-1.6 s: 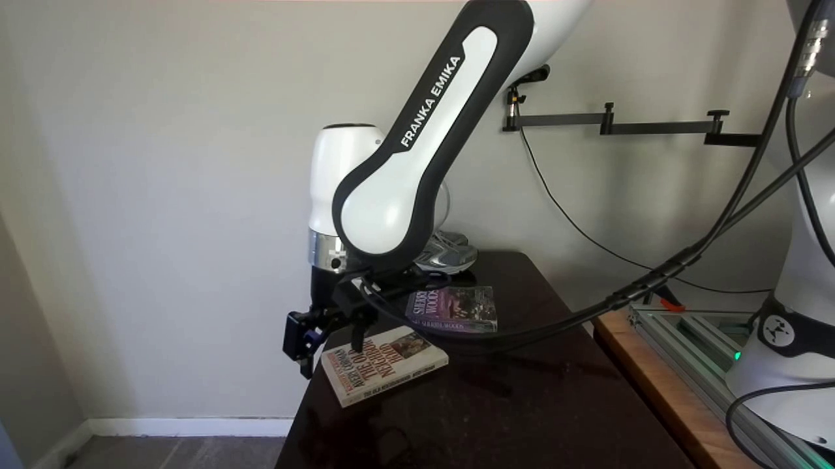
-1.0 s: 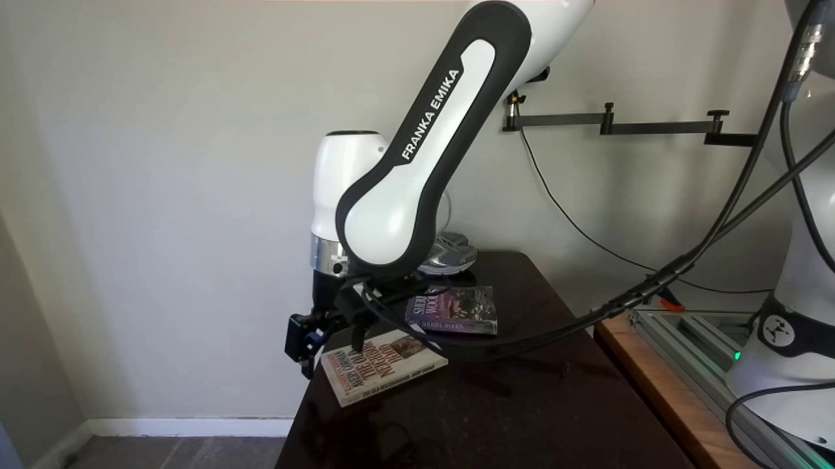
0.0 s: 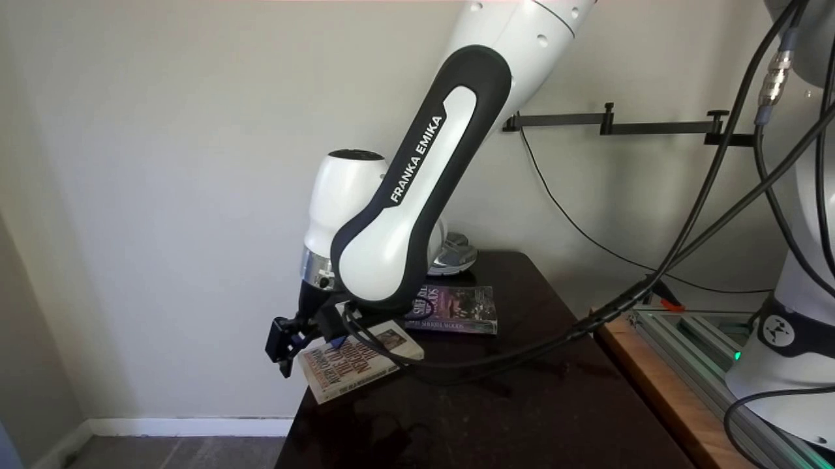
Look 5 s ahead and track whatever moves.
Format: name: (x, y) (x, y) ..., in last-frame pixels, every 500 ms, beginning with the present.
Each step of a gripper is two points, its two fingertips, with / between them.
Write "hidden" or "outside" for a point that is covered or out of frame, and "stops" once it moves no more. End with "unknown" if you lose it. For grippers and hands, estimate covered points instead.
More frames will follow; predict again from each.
white paperback book: (360, 361) (357, 360) (354, 359) (350, 358) (347, 358) (345, 358) (343, 356) (342, 353) (342, 341) (348, 327) (360, 311)
gripper: (335, 351)/(288, 370) (333, 348)/(286, 368) (323, 342)/(275, 364) (323, 341)/(278, 373) (316, 343)/(276, 382) (312, 343)/(277, 387) (306, 346)/(287, 373) (298, 353)/(290, 366) (293, 335)/(284, 346) (305, 310)/(296, 320) (325, 279)/(314, 287)

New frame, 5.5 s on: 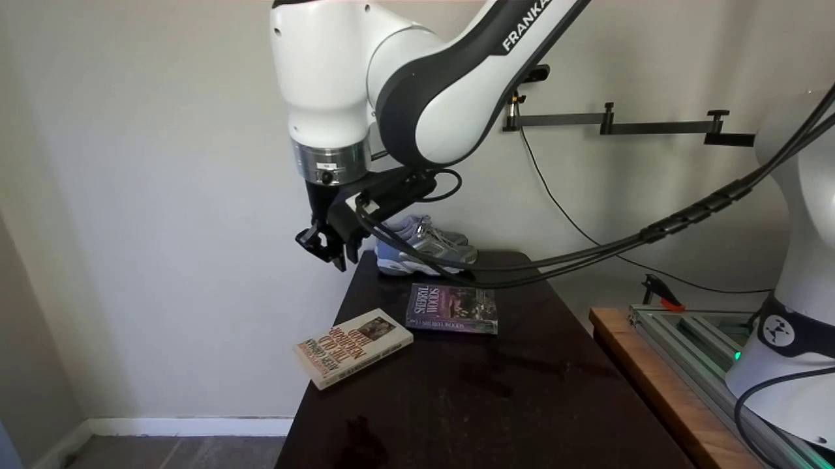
white paperback book: (354, 349) (354, 349) (354, 349) (354, 349) (354, 349) (353, 346) (353, 340) (352, 335) (355, 322) (368, 309) (386, 301)
gripper: (352, 258)/(341, 265) (357, 273)/(334, 285) (343, 291)/(301, 319) (329, 305)/(292, 342) (318, 317)/(283, 360) (320, 333)/(289, 380) (320, 335)/(302, 367) (310, 335)/(303, 347) (312, 314)/(306, 323) (327, 289)/(321, 298) (348, 270)/(341, 279)

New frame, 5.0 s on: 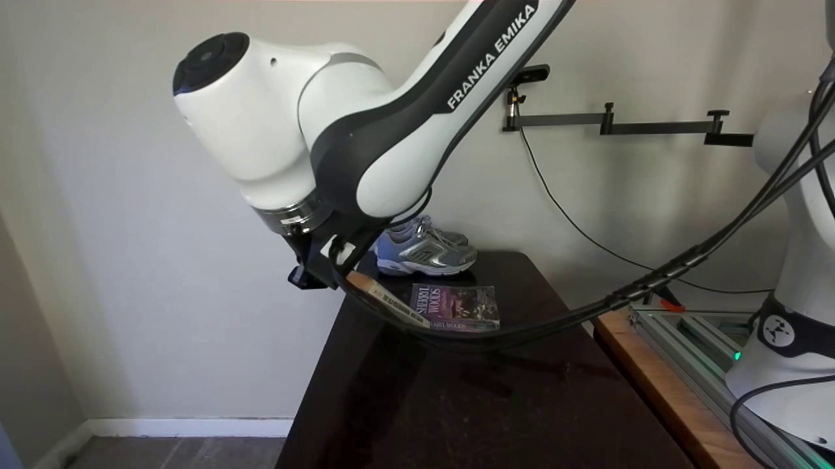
white paperback book: (386, 301) (404, 296) (421, 276) (445, 255) (470, 261) (481, 260) (484, 261) (481, 263) (477, 267) (465, 273) (459, 280)
gripper: (348, 270)/(341, 279) (371, 258)/(363, 267) (396, 236)/(387, 242) (427, 210)/(417, 214) (458, 216)/(449, 219) (477, 218)/(466, 220) (483, 214)/(472, 215) (482, 214)/(472, 215) (465, 225)/(455, 226) (443, 235)/(434, 236) (428, 247)/(419, 249)

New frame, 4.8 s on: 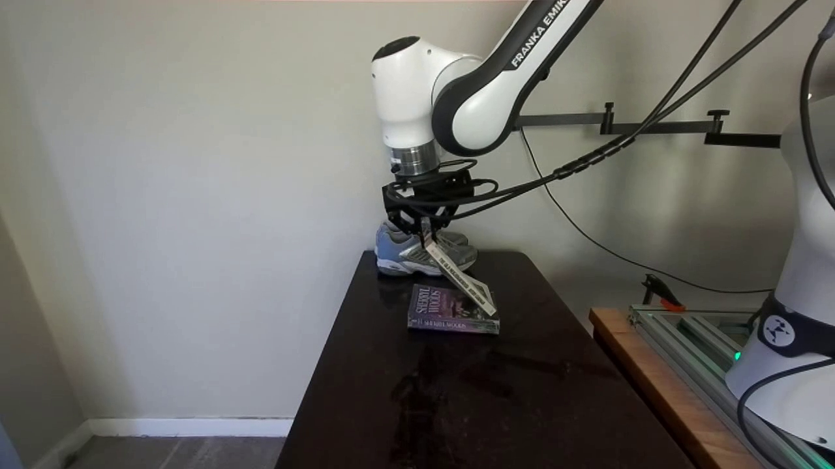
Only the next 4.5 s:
white paperback book: (461, 278) (456, 284) (452, 291) (449, 298) stops
gripper: (433, 242)/(424, 244) (423, 253)/(414, 256) (416, 261)/(407, 264) (418, 262)/(399, 272) (417, 252)/(380, 271) (394, 263)/(349, 275) (418, 289)/(378, 303) (455, 285)/(426, 306) (464, 247)/(433, 265) (464, 240)/(433, 257)

